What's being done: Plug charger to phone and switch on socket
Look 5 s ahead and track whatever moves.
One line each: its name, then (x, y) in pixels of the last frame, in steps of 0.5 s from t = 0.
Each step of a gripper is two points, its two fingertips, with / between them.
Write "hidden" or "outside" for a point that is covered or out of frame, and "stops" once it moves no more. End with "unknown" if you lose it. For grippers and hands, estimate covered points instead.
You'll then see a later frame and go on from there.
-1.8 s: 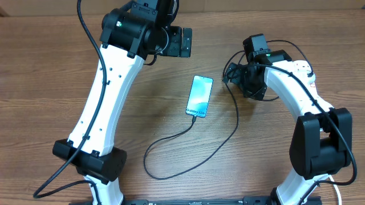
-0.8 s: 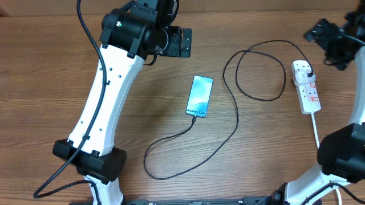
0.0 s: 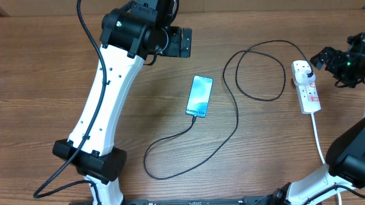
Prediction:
robot's right gripper: (312, 60)/(335, 73) (301, 72)/(321, 84) (296, 74)/(315, 85) (297, 71)/(316, 82) (295, 73)/(314, 84) (294, 73)/(312, 84) (294, 73)/(312, 84) (294, 73)/(311, 84) (293, 73)/(310, 84) (295, 75)/(312, 90) (314, 63)/(335, 80)

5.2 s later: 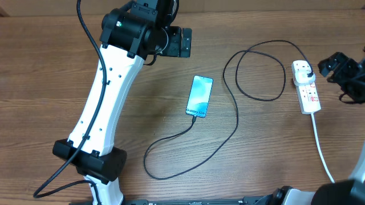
robot's left gripper: (154, 44)/(187, 45) (154, 44)/(187, 45) (154, 44)/(187, 45) (154, 44)/(187, 45) (154, 44)/(187, 45) (151, 47)/(183, 49) (140, 61)/(173, 67) (123, 57)/(158, 65) (94, 69)/(132, 75) (87, 81)/(125, 87) (90, 104)/(124, 108)
robot's right gripper: (322, 65)/(346, 84) (329, 64)/(355, 84) stops

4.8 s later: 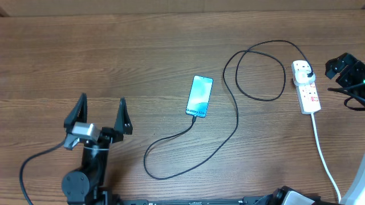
robot's left gripper: (86, 95)/(122, 100) (90, 109)/(122, 111) (92, 117)/(121, 115) (94, 121)/(123, 119) stops
robot's right gripper: (329, 64)/(355, 84) (329, 64)/(355, 84) (329, 64)/(355, 84) (329, 64)/(355, 84) (329, 64)/(355, 84) (329, 64)/(355, 84) (329, 64)/(355, 84) (329, 64)/(355, 84) (330, 61)/(355, 80) (293, 50)/(322, 58) (270, 71)/(299, 70)

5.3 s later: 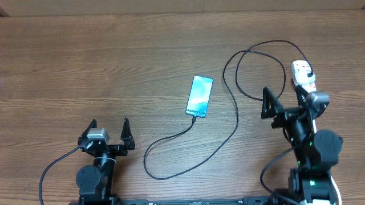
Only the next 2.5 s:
robot's right gripper: (267, 89)/(296, 87) (259, 110)/(287, 106) (259, 116)/(288, 113) stops

